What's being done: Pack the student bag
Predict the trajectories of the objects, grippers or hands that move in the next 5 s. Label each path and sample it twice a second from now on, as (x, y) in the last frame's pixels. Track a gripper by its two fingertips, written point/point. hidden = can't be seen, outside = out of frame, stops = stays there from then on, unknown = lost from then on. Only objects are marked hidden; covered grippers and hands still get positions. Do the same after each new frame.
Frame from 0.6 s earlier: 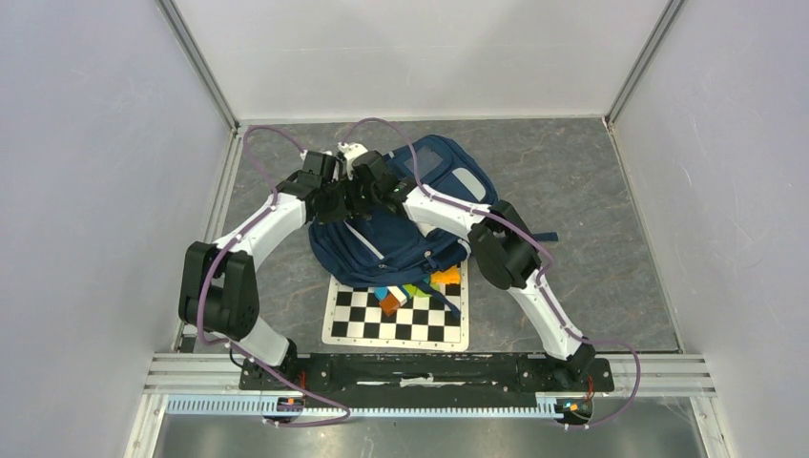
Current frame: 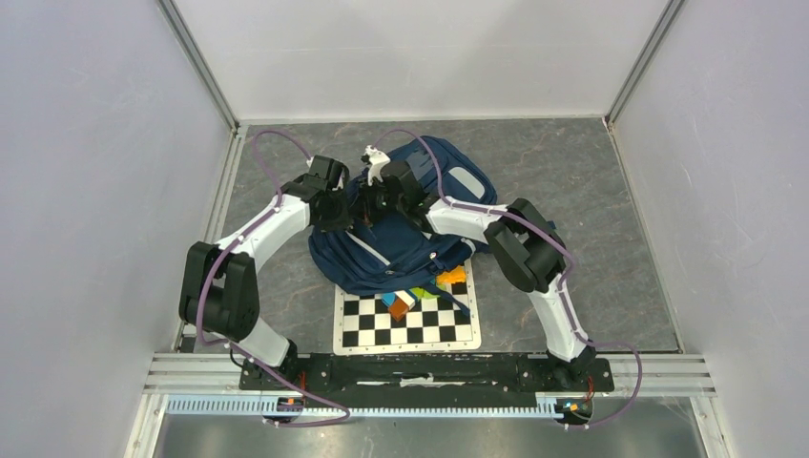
robot's right gripper: (350, 213)/(350, 213) (352, 232)/(352, 232) (354, 232)/(356, 231) (351, 229)/(357, 225) (352, 229)/(356, 227) (354, 228)/(359, 226) (357, 228)/(360, 227) (352, 231)/(361, 230) (360, 230)/(360, 230) (367, 237)/(367, 237) (381, 252)/(381, 252)

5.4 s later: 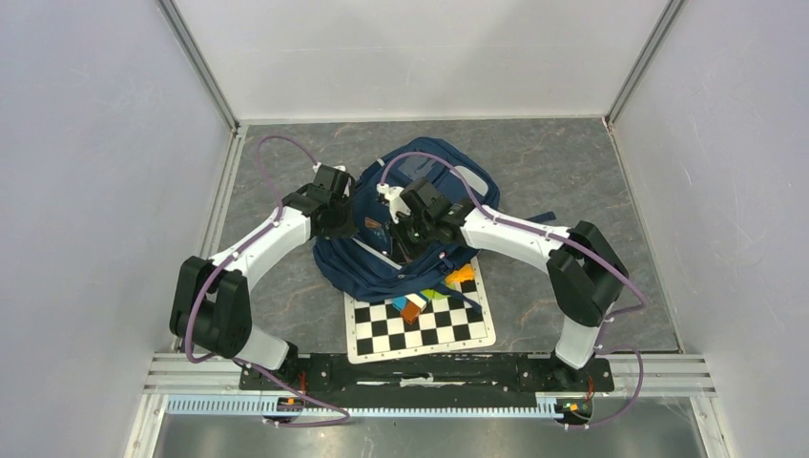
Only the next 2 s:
navy blue backpack: (406, 219) (408, 220) (415, 230) (421, 238) (421, 238)
black and white chessboard: (413, 283) (416, 285) (434, 293) (449, 299) (449, 299)
blue, white and brown block: (410, 306) (413, 307) (437, 314) (455, 319) (455, 319)
small orange item: (460, 273) (463, 273) (479, 272) (492, 271) (492, 271)
small lime green item: (434, 294) (437, 294) (458, 296) (474, 299) (474, 299)
robot's left gripper: (350, 232)/(350, 232) (353, 231)/(353, 231) (324, 223)/(324, 223) (296, 221)/(328, 212) (277, 211)/(312, 199)
robot's right gripper: (395, 261)/(395, 261) (400, 259)/(400, 259) (423, 274)/(423, 274) (422, 273)/(446, 255) (505, 212)/(543, 205)

